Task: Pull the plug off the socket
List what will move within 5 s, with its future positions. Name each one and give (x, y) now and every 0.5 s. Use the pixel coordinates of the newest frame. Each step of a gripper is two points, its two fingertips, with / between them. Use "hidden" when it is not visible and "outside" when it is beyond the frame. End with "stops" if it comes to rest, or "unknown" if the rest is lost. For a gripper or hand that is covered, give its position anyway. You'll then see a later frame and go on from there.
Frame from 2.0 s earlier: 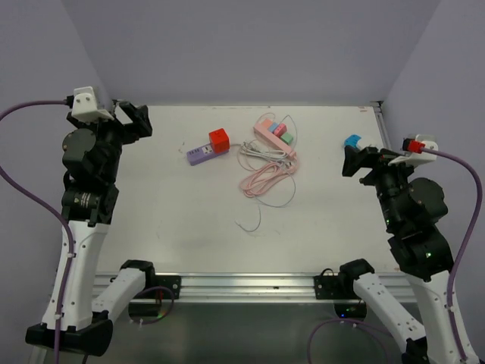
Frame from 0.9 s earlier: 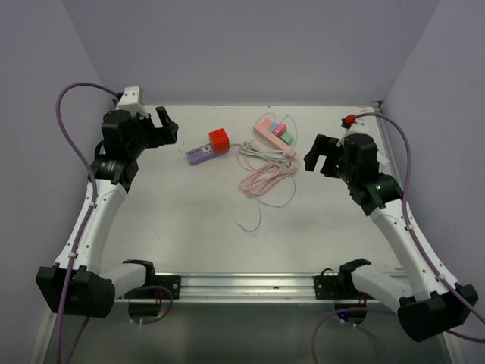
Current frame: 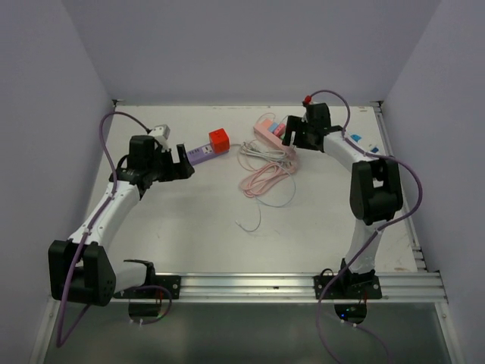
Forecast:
pink power strip: (274, 141) (274, 140) (292, 141) (290, 151) (266, 166) (231, 194) (223, 198) (222, 200) stops
pink plug adapter: (280, 130) hidden hidden hidden (279, 160) hidden hidden (224, 187) hidden hidden hidden
light blue charger: (273, 127) (275, 127) hidden hidden (273, 154) (235, 181) (220, 181) (218, 181) hidden hidden hidden
peach charger: (267, 124) (269, 122) hidden hidden (267, 147) (228, 172) (214, 176) (212, 177) hidden hidden (217, 174)
robot's left gripper: (170, 173)/(193, 170) (170, 173)/(194, 171) (171, 175)/(194, 172) (172, 177)/(195, 173) (173, 173)/(196, 167) (173, 185)/(194, 173) (185, 197)/(205, 184) (202, 202)/(220, 189) (227, 214)/(244, 202) (226, 214)/(241, 203) (226, 215)/(237, 207)
robot's right gripper: (283, 143)/(302, 145) (275, 149)/(290, 149) (289, 148)/(296, 148) (310, 171)/(317, 172) (271, 184)/(278, 181) (238, 210)/(244, 206) (214, 211)/(233, 199) (239, 190)/(263, 181) (272, 193)/(297, 190) (271, 196)/(296, 193) (269, 199)/(293, 195)

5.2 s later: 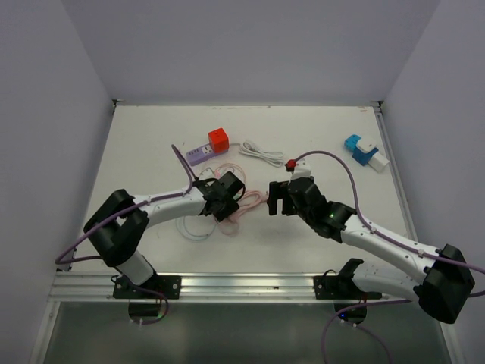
pink power strip: (218, 199) (217, 197) (218, 196) (219, 195) (219, 194) (216, 194) (201, 192) (200, 194) (201, 196) stops
green plug adapter: hidden (230, 197) (232, 198) (233, 198) (234, 198) (239, 198) (252, 195) (287, 193) (310, 192) (313, 195) hidden
pink plug adapter: hidden (232, 185) (234, 184) (236, 183) (237, 183) (233, 184) (217, 182) (215, 184) (216, 187) (217, 189) (220, 190)
peach charger: (217, 174) (226, 176) (233, 177) (238, 178) (240, 177) (235, 177) (214, 171) (212, 173) (212, 175) (213, 175) hidden
robot's left gripper: (227, 214)/(234, 209) (219, 210)/(226, 207) (216, 202)/(223, 201) (218, 203)/(225, 203) (218, 204)/(226, 203) (220, 205)/(227, 203) (202, 201)/(209, 199) (202, 207)/(209, 204) (202, 211)/(209, 208) (200, 214)/(211, 210) (200, 206)/(216, 202)
robot's right gripper: (268, 201)/(291, 196) (255, 203)/(276, 199) (234, 194)/(251, 198) (228, 193)/(240, 202) (233, 195)/(237, 200) (236, 195)/(240, 199) (251, 191)/(255, 195) (288, 188)/(292, 192) (312, 187)/(316, 192) (313, 188)/(325, 201) (316, 188)/(332, 201)

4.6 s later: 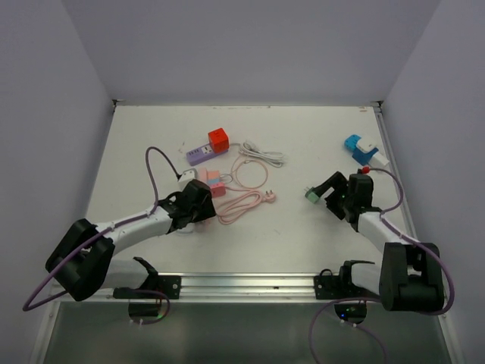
pink power strip: (203, 197) (206, 197) (208, 197) (213, 194) (221, 184) (224, 181) stops
pink plug adapter: (217, 190) (220, 190) (223, 190) (228, 188) (236, 179) stops
light blue charger: (214, 182) hidden hidden hidden (240, 168) stops
peach charger: (214, 175) hidden hidden hidden (243, 162) (243, 163) (242, 163) (243, 162) stops
robot's left gripper: (198, 214)/(213, 209) (201, 205)/(216, 202) (205, 203)/(214, 202) (211, 194)/(220, 194) (221, 188)/(229, 189) (225, 188)/(232, 190) (222, 190)/(230, 191) (224, 188)/(232, 189) stops
robot's right gripper: (313, 190)/(327, 204) (316, 189)/(333, 202) (307, 190)/(325, 200) (268, 187)/(286, 185) (244, 187)/(257, 179) (241, 184)/(252, 176) (241, 185)/(249, 179) (237, 193)/(251, 182) (239, 190)/(250, 182) (238, 192)/(249, 183) (239, 186)/(248, 179)

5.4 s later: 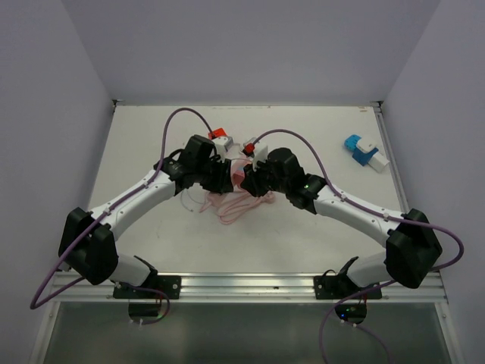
pink power strip: (224, 180) (217, 178) (208, 172) (209, 174) (212, 175) (215, 174) (221, 174) (228, 175) (231, 175) (231, 177) (230, 182)
pink plug adapter: (239, 178) (244, 181) (258, 193) (294, 199) (308, 206) (311, 210) stops
light blue charger: (244, 171) (238, 171) (225, 166) (226, 169) (229, 169) (232, 166) (237, 165) (244, 165) (247, 165) (245, 166) (244, 171)
peach charger: (246, 165) (241, 163) (229, 159) (230, 163) (233, 162) (236, 160) (241, 158) (246, 157) (249, 156) (248, 157) (248, 162)
robot's left gripper: (226, 187)/(233, 189) (223, 186)/(230, 188) (206, 179)/(213, 181) (209, 185)/(216, 186) (212, 181)/(219, 183) (214, 181)/(222, 182) (218, 180)/(226, 180) (229, 181)/(237, 181) (231, 182)/(238, 182) (229, 181)/(237, 181) (227, 187)/(234, 187)
robot's right gripper: (242, 184)/(245, 181) (243, 185)/(246, 183) (256, 199)/(258, 197) (293, 201)/(296, 201) (308, 197)/(322, 206) (307, 177)/(325, 188) (265, 167)/(281, 175) (241, 160)/(255, 167) (242, 160)/(253, 168) (242, 161)/(250, 167) (243, 169)/(250, 175)

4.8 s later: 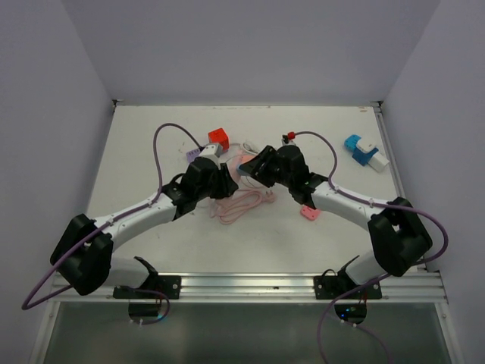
pink power strip: (230, 180) (222, 183) (210, 185) (223, 188) (236, 190) (241, 191) (241, 190) (239, 189) stops
light blue charger: (244, 170) (247, 173) (254, 174) (264, 166) (275, 159) (285, 172) (290, 190) (286, 191) (281, 192) stops
peach charger: (247, 161) (239, 162) (224, 164) (242, 174) (260, 183) (264, 185) (264, 184) (262, 182) (260, 180) stops
robot's left gripper: (228, 186)/(235, 185) (228, 187)/(236, 186) (205, 187)/(212, 186) (218, 191)/(225, 194) (232, 197)/(237, 202) (234, 195)/(238, 201) (237, 199)/(242, 203) (234, 201)/(240, 204) (235, 198)/(240, 201) stops
robot's right gripper: (242, 167)/(250, 172) (245, 169)/(252, 175) (251, 174)/(258, 180) (253, 153)/(262, 158) (272, 149)/(282, 153) (288, 168)/(297, 172) (289, 177)/(304, 183) (292, 166)/(309, 174) (266, 162)/(280, 170) (260, 171)/(272, 179) (257, 171)/(264, 177)

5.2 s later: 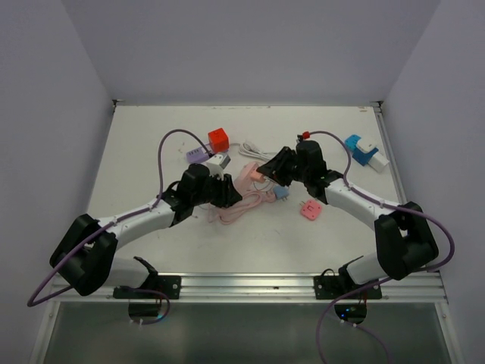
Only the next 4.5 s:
pink power strip: (237, 186) (239, 188) (241, 188) (233, 185) (198, 172) (212, 181) (231, 193) (249, 200) (256, 198) (256, 198)
peach charger: (258, 176) (259, 178) (262, 179) (263, 183) (270, 200) (293, 202) (299, 206) (284, 211) (277, 212) (277, 212)
robot's left gripper: (235, 195)/(241, 197) (235, 196)/(241, 198) (236, 195)/(242, 196) (235, 195)/(242, 196) (197, 178)/(204, 176) (215, 184)/(222, 185) (225, 202)/(231, 204) (253, 203)/(259, 205) (240, 187)/(260, 192) (195, 156)/(218, 158)
robot's right gripper: (258, 171)/(262, 175) (260, 174)/(265, 177) (262, 174)/(267, 177) (263, 174)/(268, 178) (268, 194)/(274, 197) (300, 190)/(305, 194) (304, 199)/(310, 203) (299, 188)/(314, 196) (300, 174)/(317, 182) (298, 174)/(314, 181)

